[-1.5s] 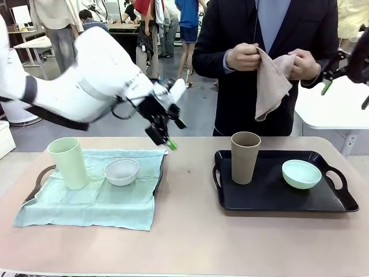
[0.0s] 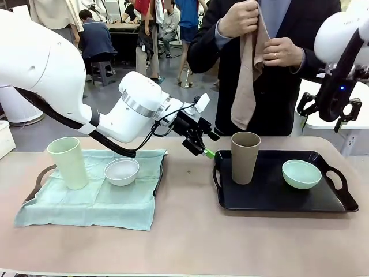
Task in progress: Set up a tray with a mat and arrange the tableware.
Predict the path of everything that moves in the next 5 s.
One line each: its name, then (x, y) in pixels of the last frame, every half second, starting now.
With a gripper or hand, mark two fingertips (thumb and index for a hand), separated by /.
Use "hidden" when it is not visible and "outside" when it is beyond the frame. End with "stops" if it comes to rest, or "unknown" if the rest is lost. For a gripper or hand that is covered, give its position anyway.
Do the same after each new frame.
tall brown cup: (245, 158) (245, 158) (245, 158) (245, 158) (245, 158) (248, 157) (250, 156) (253, 156) stops
mint green bowl: (302, 174) (302, 174) (302, 174) (302, 174) (302, 174) (302, 174) (302, 174) (302, 174) (302, 174) (301, 173) (296, 168)
beige cloth mat: (250, 69) (251, 79) (251, 88) (252, 91) (252, 89) (245, 81) (254, 88) (255, 74) (258, 86) (260, 95) (262, 96)
hand on the left: (255, 1)/(258, 6) (256, 15)/(259, 20) (257, 28)/(259, 35) (257, 36)/(259, 41) (254, 36)/(259, 42) (243, 33)/(246, 38) (224, 29)/(226, 38) (212, 25)/(213, 33) (245, 28)/(242, 35) (271, 32)/(266, 38) (271, 41)/(271, 47)
hand on the right: (266, 42)/(264, 49) (264, 41)/(264, 49) (262, 41)/(264, 50) (261, 39)/(263, 47) (267, 42)/(266, 47) (275, 42)/(271, 46) (302, 39)/(303, 45) (318, 33)/(323, 38) (312, 68)/(315, 73) (302, 86)/(302, 93) (275, 40)/(272, 46)
robot's left gripper: (213, 156)/(218, 140) (213, 158)/(218, 142) (215, 157)/(218, 142) (223, 166)/(226, 151) (229, 167)/(231, 151) (237, 169)/(239, 153) (240, 170)/(242, 154) (247, 172)/(249, 156) (255, 170)/(256, 167) stops
robot's right gripper: (336, 132)/(304, 126) (333, 134)/(303, 132) (328, 143)/(299, 143) (331, 169)/(302, 168) (323, 172)/(295, 171) (322, 174)/(295, 174) (326, 178)/(299, 176) (325, 179)/(298, 177) (320, 180)/(299, 179) (309, 180)/(307, 180) (309, 173)/(308, 173)

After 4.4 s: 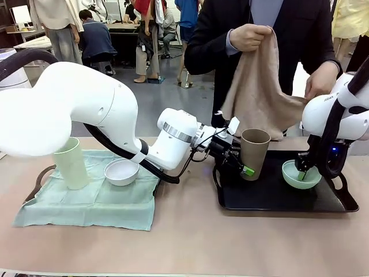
tall brown cup: (254, 154) (254, 154) (255, 135) (256, 111) (259, 93) (262, 89) stops
mint green bowl: (302, 174) (297, 169) (311, 157) (331, 142) (348, 132) (354, 131) stops
beige cloth mat: (259, 95) (262, 96) (267, 96) (272, 97) (277, 119) (283, 162) (287, 182) (287, 189) stops
hand on the left: (271, 30)/(265, 36) (271, 39)/(270, 45) (251, 48)/(249, 54) (226, 57)/(223, 63) (215, 104)/(209, 108) (227, 176)/(221, 181) (233, 187)/(229, 200) (209, 151)/(205, 162) (197, 126)/(193, 130) (202, 130)/(198, 132) (206, 137)/(202, 142)
hand on the right: (307, 95)/(308, 102) (280, 49)/(278, 55) (293, 50)/(293, 56) (317, 62)/(319, 70) (335, 108)/(339, 114) (349, 173)/(354, 180) (358, 189)/(367, 199) (357, 170)/(365, 177) (335, 133)/(335, 138) (306, 124)/(305, 129) (281, 135)/(286, 141)
robot's left gripper: (254, 171)/(255, 163) (255, 169)/(255, 166) (251, 170)/(253, 157) (248, 144)/(250, 131) (260, 116)/(262, 100) stops
robot's right gripper: (311, 181)/(305, 180) (308, 175)/(308, 175) (309, 172)/(307, 172) (321, 152)/(319, 152) (368, 134)/(366, 134) stops

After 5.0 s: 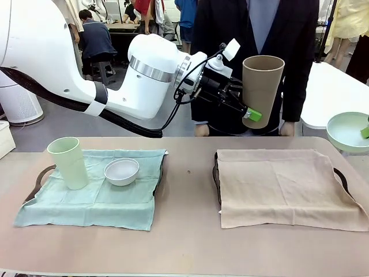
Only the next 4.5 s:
tall brown cup: (262, 91) (260, 95) (254, 116) (250, 141) (251, 150) (251, 156) stops
mint green bowl: (353, 132) (349, 139) (332, 155) (316, 167) (313, 174) (310, 178) stops
hand on the right: (281, 135)/(286, 141) (278, 135)/(282, 141) (283, 135)/(287, 142) (287, 136)/(291, 143) (290, 137)/(295, 143) (292, 137)/(297, 143) (292, 136)/(297, 143) (291, 136)/(295, 143) stops
robot's left gripper: (259, 118)/(261, 102) (259, 118)/(261, 102) (249, 148)/(252, 133) (248, 159)/(252, 144) (245, 174)/(252, 159) (247, 177)/(254, 160) (245, 177)/(253, 159) (239, 175)/(244, 160) (221, 161)/(226, 148) (204, 148)/(204, 136)
robot's right gripper: (368, 136)/(365, 136) (367, 137)/(365, 137) (338, 165)/(336, 165) (328, 168)/(326, 168) (323, 179)/(321, 179) (317, 183)/(314, 182) (321, 185)/(311, 183) (336, 180)/(315, 178) outside/(346, 177) outside

